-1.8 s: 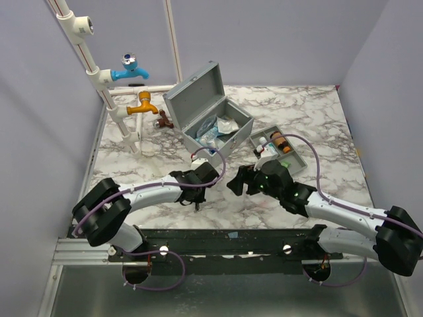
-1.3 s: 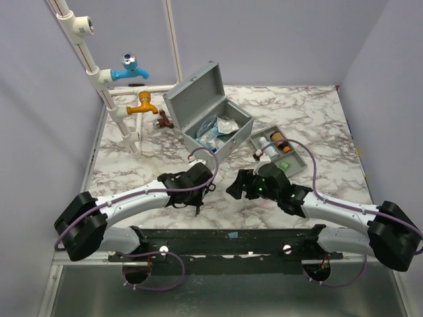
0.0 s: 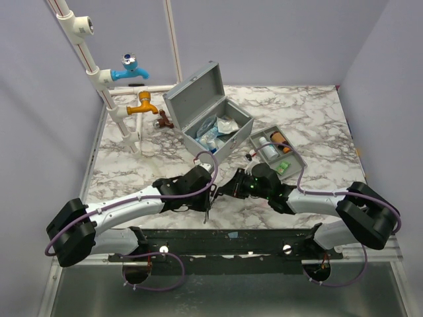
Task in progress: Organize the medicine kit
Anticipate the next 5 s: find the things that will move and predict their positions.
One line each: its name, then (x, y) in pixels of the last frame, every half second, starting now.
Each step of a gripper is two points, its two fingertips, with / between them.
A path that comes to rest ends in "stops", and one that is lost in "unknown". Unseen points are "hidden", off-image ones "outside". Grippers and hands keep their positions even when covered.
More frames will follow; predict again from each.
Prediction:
black-handled scissors: (211, 201) (211, 199) (212, 184) (215, 148) (218, 126) (215, 125) (214, 125) stops
robot's left gripper: (208, 207)/(210, 207) (209, 205)/(211, 206) (197, 182)/(210, 186) (182, 173)/(200, 180) (180, 174)/(202, 183) (178, 175)/(199, 183) (178, 176)/(200, 184) (179, 177)/(201, 185) (180, 177)/(203, 183) (181, 175)/(204, 180) (179, 175)/(202, 180)
robot's right gripper: (219, 190)/(220, 190) (220, 187)/(220, 187) (221, 179)/(221, 179) (224, 138)/(224, 138) (228, 117)/(229, 117) (225, 118)/(225, 118) (223, 115)/(227, 119) (227, 111)/(234, 116) (241, 108)/(253, 110) (241, 104)/(254, 102) (240, 112)/(249, 109)

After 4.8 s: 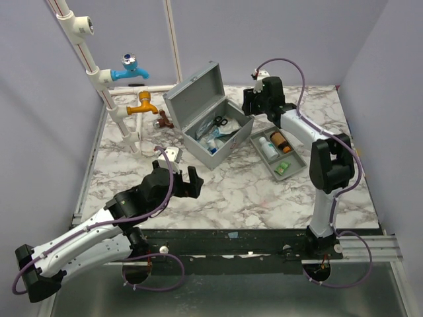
black-handled scissors: (213, 127) (210, 126) (210, 129) (213, 136) (216, 143) stops
silver metal first-aid box: (209, 118) (207, 116) (207, 118) (209, 125) (213, 132) stops
small green packet: (282, 168) (282, 168) (282, 168) (282, 168) (282, 168) (282, 168) (282, 168) (282, 168) (282, 168) (286, 166) (291, 164)
robot's right gripper: (242, 109)/(253, 106) (243, 112)/(244, 112) (244, 120)/(245, 120) (245, 138)/(246, 138) (247, 145)/(255, 146) (271, 142)/(280, 145) (283, 152)/(288, 156) (280, 154)/(284, 157) (279, 156)/(282, 159) (282, 154)/(283, 156) (285, 154)/(285, 154)

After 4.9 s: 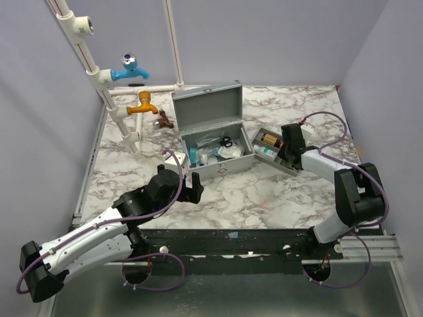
grey divided tray: (279, 152) (279, 151) (280, 149) (288, 145) (291, 136) (288, 117) (258, 118) (235, 129) (219, 138) stops
amber medicine bottle: (273, 141) (273, 139) (274, 137) (282, 133) (283, 127) (283, 108) (253, 111) (230, 122) (212, 131) (210, 131) (208, 132)
white medicine bottle: (266, 152) (266, 150) (268, 149) (276, 145) (278, 138) (278, 123) (252, 128) (231, 139) (215, 147) (211, 147) (209, 148)
robot's left gripper: (181, 181)/(203, 187) (181, 181)/(203, 187) (182, 182)/(204, 188) (184, 182)/(205, 189) (184, 182)/(205, 189) (183, 178)/(205, 186) (161, 161)/(186, 169) (142, 160)/(170, 165) (137, 158)/(165, 161) stops
robot's right gripper: (285, 154)/(285, 154) (282, 153)/(285, 154) (286, 153)/(286, 153) (295, 149)/(295, 149) (299, 141)/(299, 141) (299, 121)/(299, 121) (266, 120)/(266, 120) (243, 131)/(243, 131) (227, 138)/(227, 138) (226, 138)/(226, 138) (223, 139)/(223, 139)

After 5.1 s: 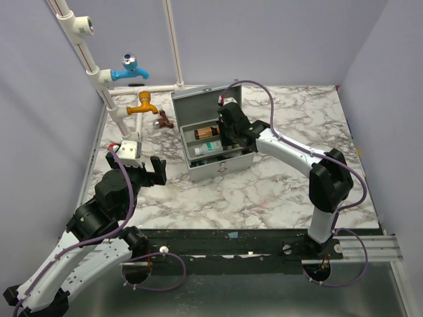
robot's left gripper: (137, 157)/(164, 160) (137, 157)/(164, 160) (137, 157)/(164, 160) (136, 157)/(164, 160) (137, 157)/(164, 160) (137, 157)/(165, 160) (138, 157)/(165, 160) (146, 157)/(173, 159) (149, 160)/(172, 154) (159, 167)/(178, 160) (166, 170)/(183, 164)
robot's right gripper: (222, 140)/(222, 140) (222, 141)/(222, 141) (224, 141)/(224, 141) (227, 147)/(227, 147) (226, 148)/(226, 148) (223, 146)/(223, 146) (223, 142)/(227, 141) (235, 124)/(241, 122) (258, 118)/(263, 119) (249, 132)/(253, 132) (247, 146)/(250, 147)

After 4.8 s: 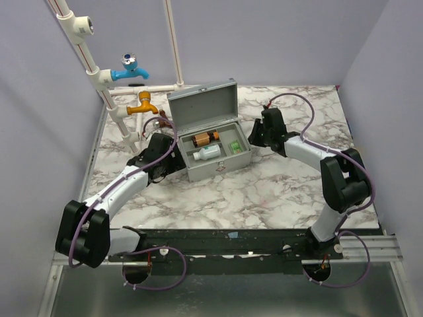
silver metal first-aid box: (210, 131) (210, 131) (211, 131) (216, 131) (219, 131) (219, 131) (219, 131) (220, 132) (224, 140) (229, 148) (234, 149)
grey divided tray: (214, 145) (214, 145) (217, 146) (221, 146) (223, 145) (224, 145) (225, 145) (225, 147) (227, 155) (230, 164) (234, 165)
amber medicine bottle: (206, 138) (206, 138) (208, 139) (212, 139) (214, 139) (215, 139) (215, 139) (216, 140) (218, 148) (223, 158) (227, 158)
white medicine bottle: (207, 153) (207, 153) (209, 154) (213, 153) (215, 153) (216, 153) (217, 153) (217, 155) (218, 163) (220, 171) (224, 172)
small green packet: (236, 147) (235, 148) (238, 149) (242, 148) (244, 148) (245, 148) (245, 148) (246, 150) (248, 159) (251, 171) (255, 173)
robot's left gripper: (165, 170)/(182, 163) (167, 169)/(184, 164) (171, 169)/(187, 166) (173, 161)/(190, 158) (171, 156)/(188, 153) (170, 155)/(187, 151) (170, 155)/(187, 151) (170, 154)/(188, 151) (173, 156)/(190, 154) (173, 157)/(190, 155) (180, 142)/(197, 140)
robot's right gripper: (248, 140)/(251, 140) (248, 150)/(251, 150) (253, 153)/(255, 153) (259, 136)/(266, 138) (265, 103)/(273, 106) (264, 107)/(271, 110) (247, 108)/(252, 110) (244, 123)/(249, 125) (251, 130)/(255, 131) (259, 144)/(265, 146) (271, 128)/(280, 133)

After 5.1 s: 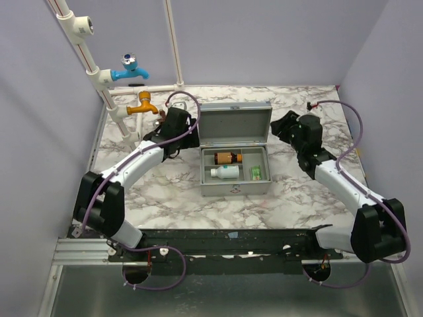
silver metal first-aid box: (235, 149) (235, 149) (235, 149) (235, 149) (235, 149) (236, 154) (236, 157) (235, 160) (234, 164) stops
robot's left gripper: (178, 142)/(196, 140) (174, 153)/(192, 151) (195, 152)/(209, 153) (205, 151)/(217, 152) (204, 149)/(217, 149) (202, 147)/(215, 147) (197, 153)/(210, 153) (195, 164)/(208, 163) (191, 171)/(205, 170) (187, 173)/(201, 172) (183, 156)/(199, 157)
robot's right gripper: (273, 122)/(282, 127) (281, 83)/(292, 87) (251, 70)/(261, 70) (238, 95)/(246, 94) (232, 102)/(239, 101) (226, 110)/(234, 109) (224, 123)/(231, 121) (225, 129)/(233, 127) (229, 137)/(237, 135) (237, 138)/(247, 136) (257, 144)/(270, 145)

